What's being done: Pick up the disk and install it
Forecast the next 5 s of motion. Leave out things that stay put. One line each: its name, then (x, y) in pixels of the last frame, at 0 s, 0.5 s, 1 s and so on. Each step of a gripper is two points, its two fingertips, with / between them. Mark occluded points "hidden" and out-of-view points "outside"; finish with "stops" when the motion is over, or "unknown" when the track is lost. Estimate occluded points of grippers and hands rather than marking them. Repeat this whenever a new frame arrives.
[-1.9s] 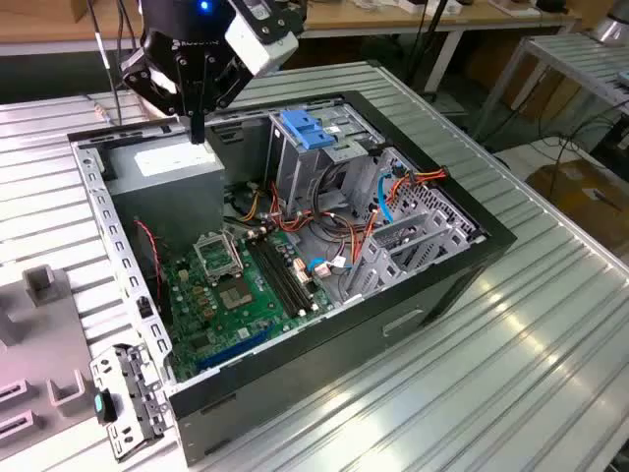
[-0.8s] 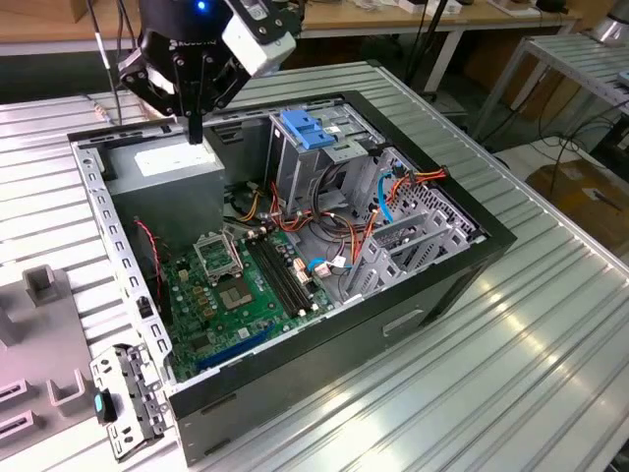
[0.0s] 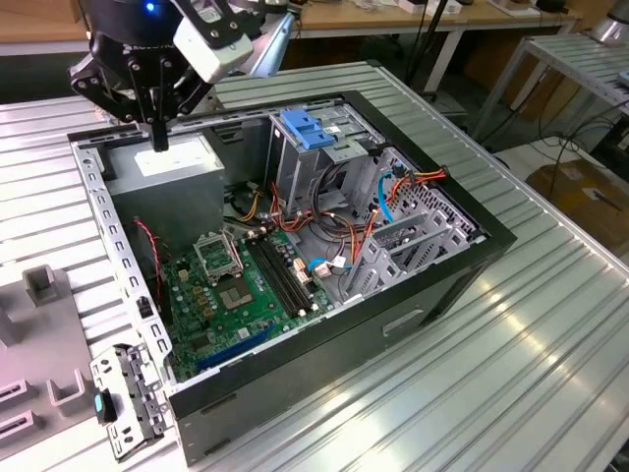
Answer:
gripper: (167, 148)/(167, 148) (155, 151)/(154, 151) (137, 155)/(136, 155) (123, 156)/(122, 156) (112, 156)/(111, 156) (102, 156)/(101, 156) (89, 158)/(88, 158) (74, 159)/(73, 159) (54, 162)/(53, 162) (42, 163)/(42, 163) (31, 165)/(31, 165)

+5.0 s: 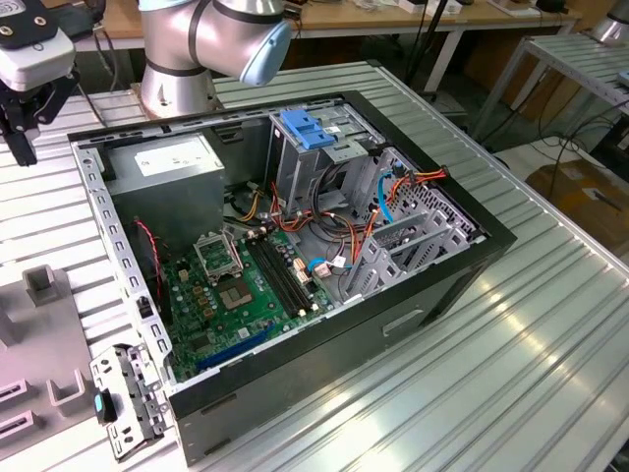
gripper: (31, 165)/(31, 165) (17, 167)/(16, 167) (5, 169)/(4, 169) outside outside outside outside outside outside outside outside

